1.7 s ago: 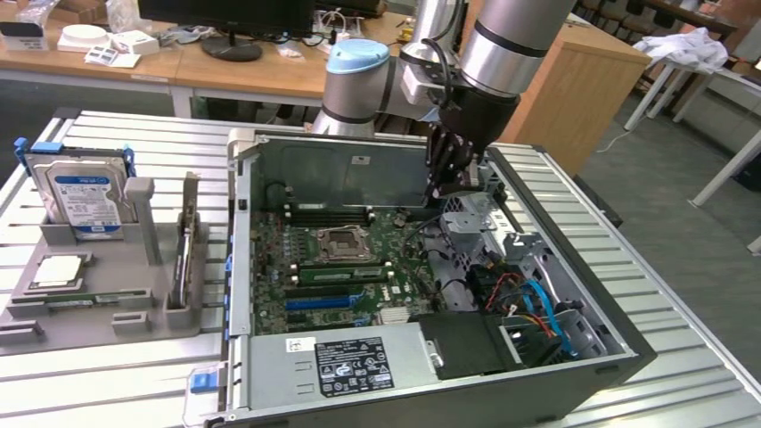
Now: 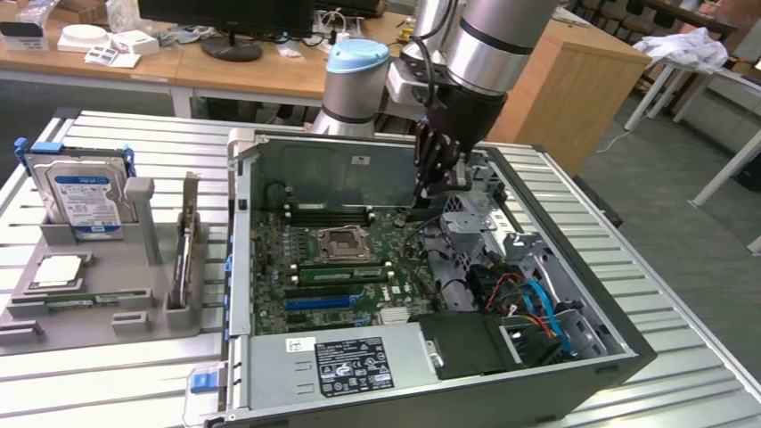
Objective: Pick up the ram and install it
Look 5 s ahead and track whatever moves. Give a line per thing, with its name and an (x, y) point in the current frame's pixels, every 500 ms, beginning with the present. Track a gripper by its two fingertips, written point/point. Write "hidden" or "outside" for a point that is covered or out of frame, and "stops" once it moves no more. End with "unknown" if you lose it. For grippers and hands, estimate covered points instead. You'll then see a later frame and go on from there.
gripper: (417, 206)/(417, 206) (411, 205)/(411, 206) (408, 205)/(409, 206) (404, 205)/(404, 206) (404, 205)/(404, 206) (403, 207)/(403, 207) (402, 210)/(402, 210) (401, 212)/(401, 213) (400, 215)/(400, 216) stops

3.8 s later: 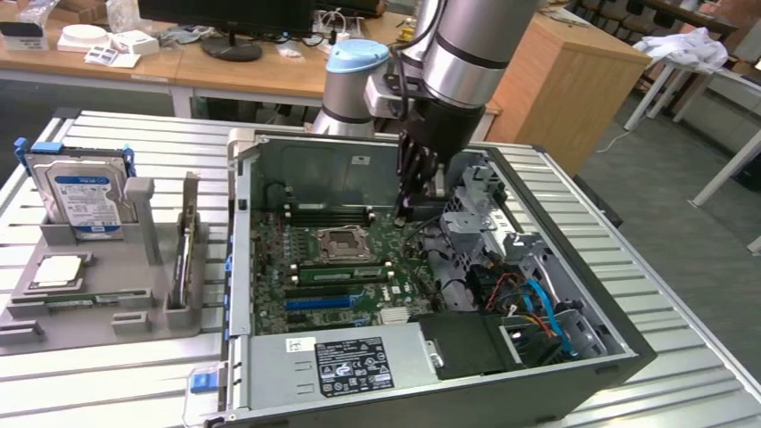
gripper: (401, 214)/(401, 215) (400, 216)/(400, 217) (399, 218)/(399, 219) (399, 220)/(399, 220) (398, 222)/(398, 222) (397, 224)/(397, 224) (397, 226)/(397, 226) (396, 228)/(396, 229) (395, 231)/(395, 231) stops

